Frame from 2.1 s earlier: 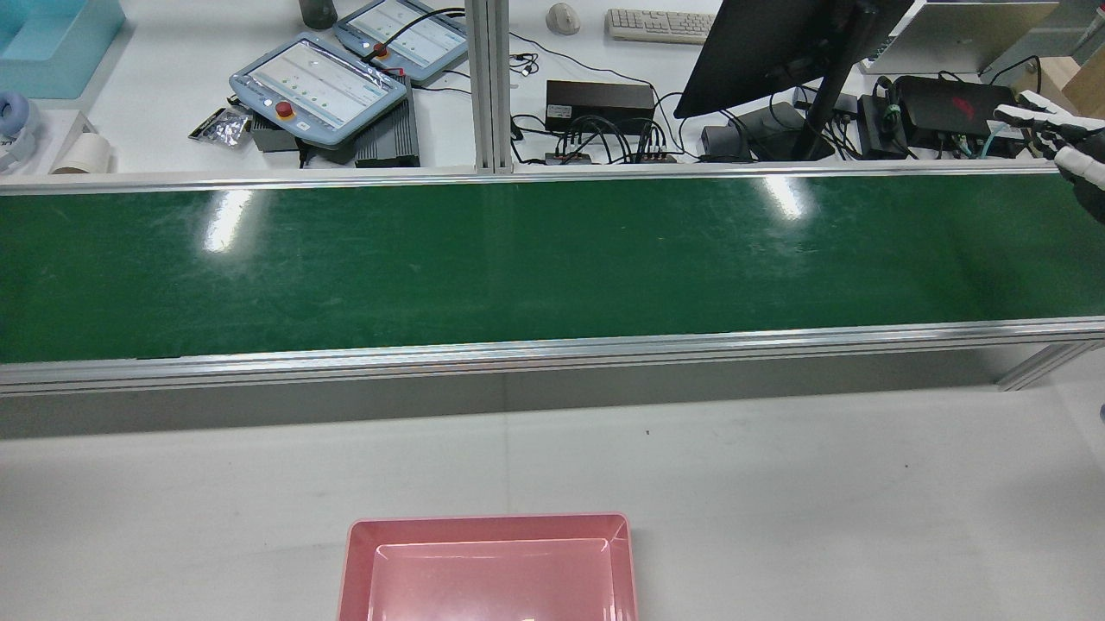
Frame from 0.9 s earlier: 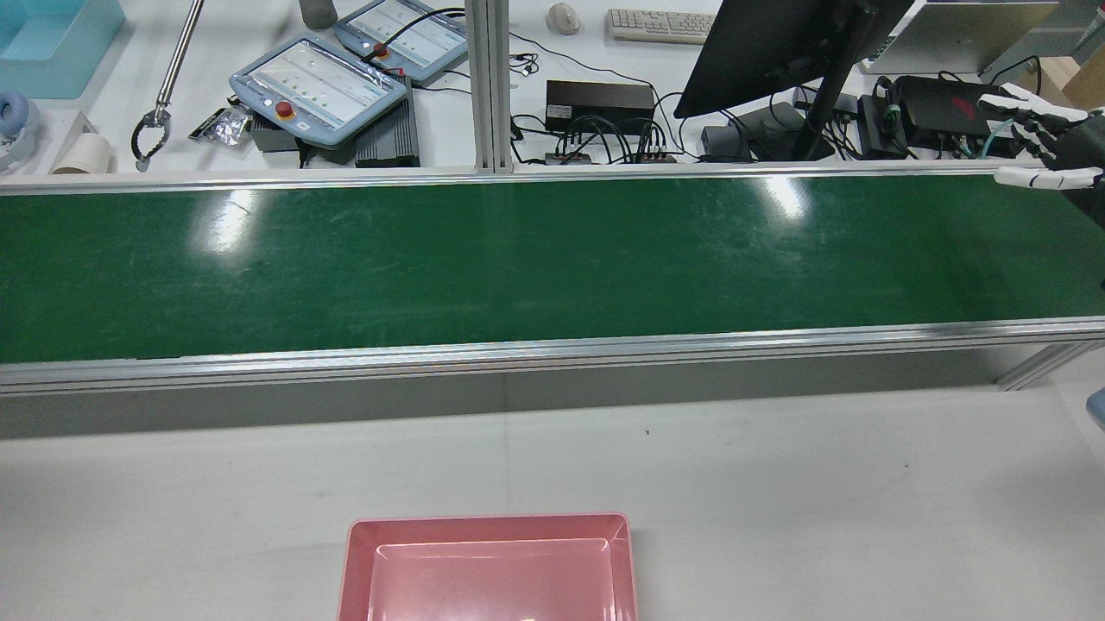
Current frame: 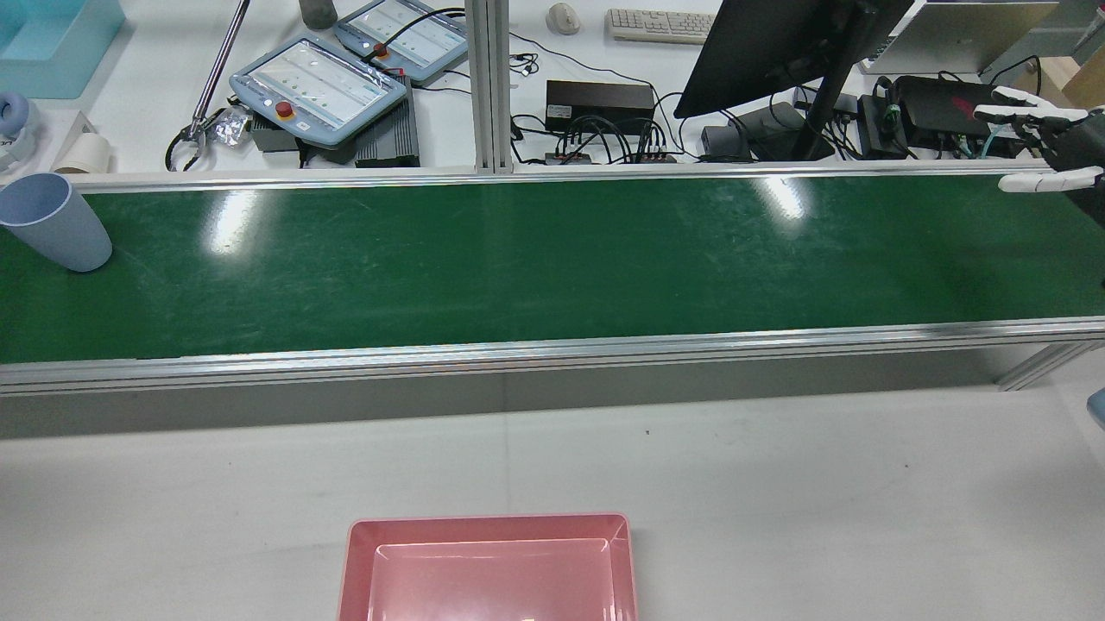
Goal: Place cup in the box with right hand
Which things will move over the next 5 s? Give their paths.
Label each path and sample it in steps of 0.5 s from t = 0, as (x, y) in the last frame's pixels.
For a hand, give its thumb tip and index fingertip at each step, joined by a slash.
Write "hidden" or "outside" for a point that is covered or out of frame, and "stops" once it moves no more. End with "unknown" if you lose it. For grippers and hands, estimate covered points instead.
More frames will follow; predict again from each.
blue plastic cup: (55, 223) (164, 219) (255, 216) (372, 212) (441, 210) (511, 207) (566, 206) (713, 202) (755, 202) (881, 198) (884, 201)
right robot hand: (1000, 183)/(974, 110) (988, 176)/(968, 112) (976, 183)/(955, 115) (954, 197)/(925, 128) (952, 214)/(916, 137) (943, 215)/(907, 142) (923, 199)/(901, 137) (895, 223)/(860, 145) (877, 226)/(844, 148) (851, 238)/(822, 173) (854, 228)/(835, 201)

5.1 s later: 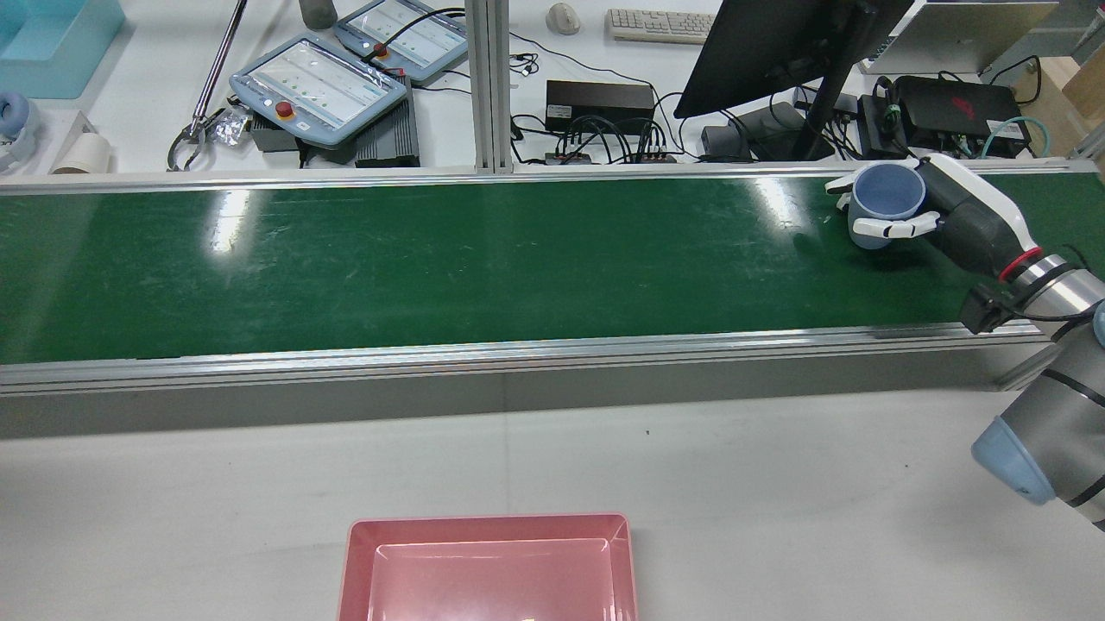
blue plastic cup: (884, 202) (924, 155) (799, 217) (688, 303) (585, 438) (519, 537) (523, 553) (540, 585) (568, 589) (565, 583) (561, 578)
right robot hand: (855, 226)/(837, 205) (899, 178)/(876, 166) (783, 269)/(734, 213) (676, 372)/(613, 288) (575, 509)/(511, 406) (508, 607)/(443, 491) (509, 615)/(439, 506) (521, 619)/(440, 516) (525, 557)/(464, 464) (670, 335)/(622, 250) (832, 196)/(802, 126)

